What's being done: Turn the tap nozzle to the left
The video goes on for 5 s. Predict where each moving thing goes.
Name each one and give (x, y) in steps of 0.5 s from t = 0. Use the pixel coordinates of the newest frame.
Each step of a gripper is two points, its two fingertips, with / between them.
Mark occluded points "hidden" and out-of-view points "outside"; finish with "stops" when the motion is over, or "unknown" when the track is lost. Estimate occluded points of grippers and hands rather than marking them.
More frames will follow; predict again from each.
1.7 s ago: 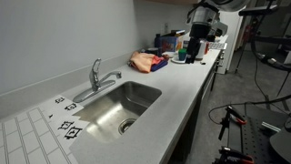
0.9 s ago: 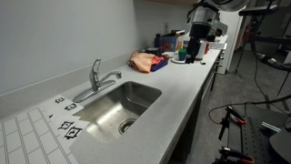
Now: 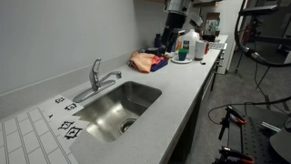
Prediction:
chrome tap nozzle: (110, 76) (110, 76) (110, 76) (110, 76) (110, 76) (109, 77) (105, 79) (99, 82) (92, 84) (86, 84) (82, 84)
gripper: (169, 52)/(163, 54) (154, 56)/(148, 59) (144, 67)/(138, 72) (136, 73)/(130, 79) (130, 74)/(125, 81) (128, 75)/(123, 83) (119, 80)/(114, 89) (111, 86)/(104, 95) (100, 87)/(92, 97) (89, 87)/(80, 97) (84, 88)/(73, 99)

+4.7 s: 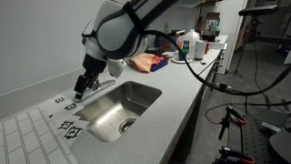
chrome tap nozzle: (85, 84) (81, 84) (77, 84) (76, 84) (74, 84) (72, 84) stops
gripper: (88, 88)/(79, 98) (81, 88)/(70, 99) (74, 88)/(64, 101) (74, 87)/(64, 100) (72, 86)/(62, 98) (68, 84)/(59, 98) (55, 67)/(44, 81) (39, 45)/(25, 59) (55, 34)/(42, 44) (75, 30)/(63, 38) (100, 33)/(91, 41)

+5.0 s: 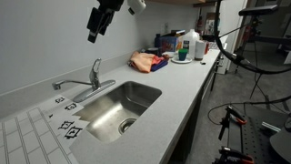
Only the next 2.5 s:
gripper: (100, 33)/(91, 41) (119, 36)/(112, 42) (127, 35)/(122, 40) (131, 35)/(127, 40) (133, 35)/(130, 40) (134, 35)/(130, 39)

